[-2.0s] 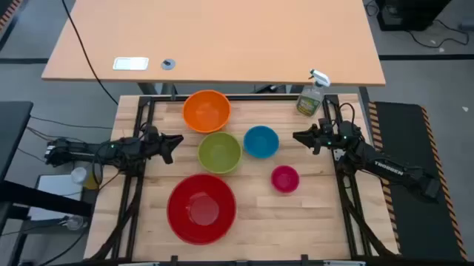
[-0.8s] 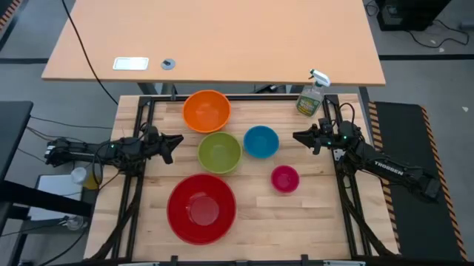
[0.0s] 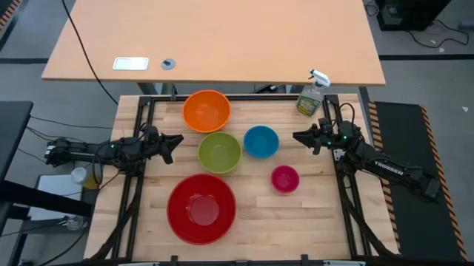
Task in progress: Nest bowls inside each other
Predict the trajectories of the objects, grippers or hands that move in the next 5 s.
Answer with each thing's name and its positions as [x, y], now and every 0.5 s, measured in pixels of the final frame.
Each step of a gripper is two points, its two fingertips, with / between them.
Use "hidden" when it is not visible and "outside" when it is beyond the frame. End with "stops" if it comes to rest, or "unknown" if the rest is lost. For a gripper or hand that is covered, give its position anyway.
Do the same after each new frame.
orange bowl: [207, 111] [207, 111] [207, 111] [207, 111] [207, 111] [207, 111] [207, 111] [208, 112] [214, 120] [212, 117] [210, 156]
green bowl: [220, 152] [220, 152] [220, 152] [220, 152] [220, 152] [220, 152] [220, 152] [220, 152] [227, 166] stops
robot's left gripper: [182, 136]/[184, 138] [182, 132]/[182, 133] [181, 123]/[181, 124] [184, 118]/[186, 119] [182, 112]/[184, 113] [175, 108]/[178, 109] [175, 112]/[178, 113] [176, 113]/[178, 113] [178, 117]/[180, 117] [178, 116]/[180, 117] [170, 102]/[172, 104]
robot's right gripper: [293, 136]/[293, 134] [299, 120]/[299, 119] [293, 117]/[292, 116] [261, 106]/[262, 104] [241, 99]/[242, 96] [234, 104]/[238, 100] [226, 113]/[235, 107] [225, 111]/[231, 108] [230, 112]/[230, 112] [226, 106]/[226, 106] [215, 126]/[215, 126]

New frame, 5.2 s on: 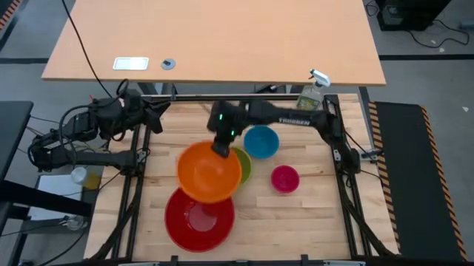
orange bowl: [209, 171] [195, 199] [199, 214] [203, 211] [204, 210] [207, 214] [209, 215] [209, 215] [211, 213] stops
large red bowl: [199, 215] [199, 215] [199, 215] [199, 215] [199, 215] [205, 216] [206, 216] [207, 216] stops
robot's left gripper: [169, 101]/[171, 103] [169, 101]/[171, 102] [172, 106]/[174, 107] [185, 151]/[186, 154] [174, 196]/[175, 199] [177, 208]/[179, 210] [174, 210]/[177, 213] [172, 212]/[174, 214] [173, 211]/[175, 214] [173, 210]/[175, 213] [177, 207]/[179, 210]
robot's right gripper: [212, 151]/[212, 150] [206, 175]/[206, 175] [213, 188]/[214, 188] [216, 187]/[216, 187] [216, 187]/[217, 186] [217, 190]/[218, 189] [215, 191]/[216, 188] [215, 192]/[217, 189] [219, 191]/[221, 187] [220, 192]/[224, 184] [220, 188]/[224, 180]

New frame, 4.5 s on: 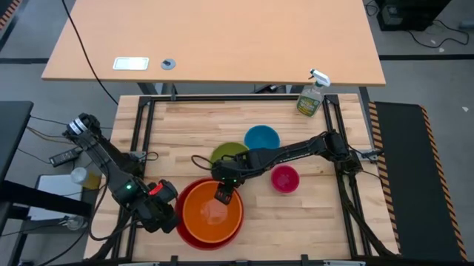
green bowl: [233, 163] [233, 163] [233, 163] [233, 163] [233, 163] [233, 163] [233, 163] [234, 164] [233, 163] [233, 154] [232, 148]
robot's left gripper: [173, 210]/[175, 213] [177, 207]/[179, 210] [185, 198]/[187, 201] [198, 178]/[200, 181] [206, 155]/[210, 159] [208, 158]/[214, 161] [211, 158]/[217, 161] [214, 159]/[220, 163] [214, 160]/[220, 163] [214, 149]/[219, 152] [215, 143]/[220, 146]
robot's right gripper: [220, 192]/[224, 184] [220, 188]/[224, 180] [234, 172]/[238, 164] [250, 166]/[254, 158] [262, 167]/[267, 162] [257, 167]/[263, 163] [252, 169]/[258, 166] [250, 168]/[255, 166] [248, 169]/[253, 167] [248, 156]/[253, 155] [249, 152]/[253, 151]

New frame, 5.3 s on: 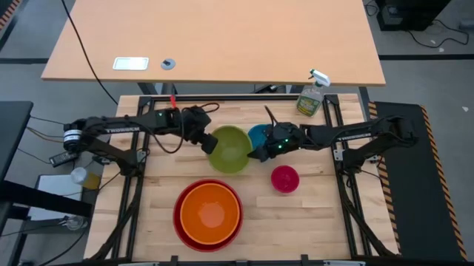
green bowl: [230, 149] [228, 171] [216, 205] [210, 216] stops
blue bowl: [264, 140] [264, 140] [264, 140] [264, 140] [264, 140] [264, 140] [264, 140] [264, 140] [263, 140] [256, 145] [228, 176]
robot's left gripper: [213, 142]/[218, 146] [209, 159]/[213, 165] [196, 190]/[200, 196] [187, 205]/[191, 213] [190, 203]/[194, 212] [198, 201]/[200, 210] [208, 187]/[211, 196] [209, 179]/[213, 187] [211, 172]/[215, 180] [210, 172]/[213, 181] [201, 149]/[206, 157]
robot's right gripper: [247, 154]/[251, 152] [248, 169]/[250, 167] [234, 195]/[236, 192] [222, 207]/[225, 204] [226, 208]/[230, 204] [246, 188]/[250, 183] [271, 160]/[276, 156] [279, 146]/[286, 144] [272, 145]/[278, 144] [267, 143]/[267, 143] [238, 161]/[238, 161]

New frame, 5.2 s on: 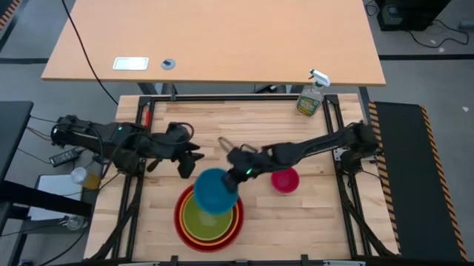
blue bowl: [216, 191] [213, 207] [216, 209] [216, 208] [216, 208] [216, 210] [215, 211] [214, 215] [213, 219] stops
robot's left gripper: [200, 148]/[204, 155] [199, 149]/[203, 156] [198, 152]/[202, 160] [198, 152]/[201, 160] [206, 175]/[208, 183] [215, 202]/[213, 211] [219, 206]/[217, 215] [218, 208]/[216, 217] [222, 198]/[221, 208] [224, 194]/[224, 204] [224, 193]/[224, 203]
robot's right gripper: [223, 178]/[223, 178] [219, 197]/[219, 196] [218, 197]/[221, 193] [221, 187]/[225, 181] [254, 173]/[257, 166] [273, 159]/[278, 154] [277, 165]/[282, 161] [277, 170]/[281, 165] [290, 173]/[295, 167] stops

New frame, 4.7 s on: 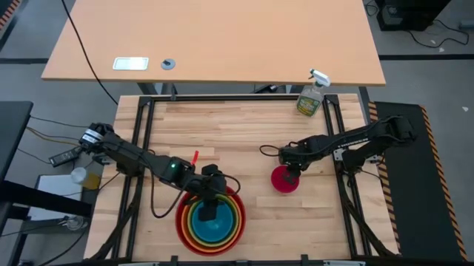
small pink bowl: [285, 179] [285, 179] [284, 181] [275, 181] [267, 182] [260, 183] [253, 185] [247, 181] [238, 190] [216, 210] [215, 213]
robot's left gripper: [224, 194]/[224, 203] [224, 193]/[224, 203] [224, 193]/[224, 203] [223, 191]/[223, 200] [222, 186]/[221, 196] [221, 186]/[220, 196] [217, 181]/[216, 191] [213, 183]/[213, 194] [210, 182]/[209, 194] [206, 181]/[206, 193] [201, 181]/[200, 193]
robot's right gripper: [291, 174]/[295, 169] [291, 173]/[292, 172] [290, 174]/[290, 174] [281, 174]/[281, 173] [272, 176]/[273, 176] [265, 182]/[266, 182] [260, 179]/[260, 179] [255, 175]/[255, 174] [246, 182]/[247, 181] [223, 201]/[224, 200] [216, 209]/[217, 209]

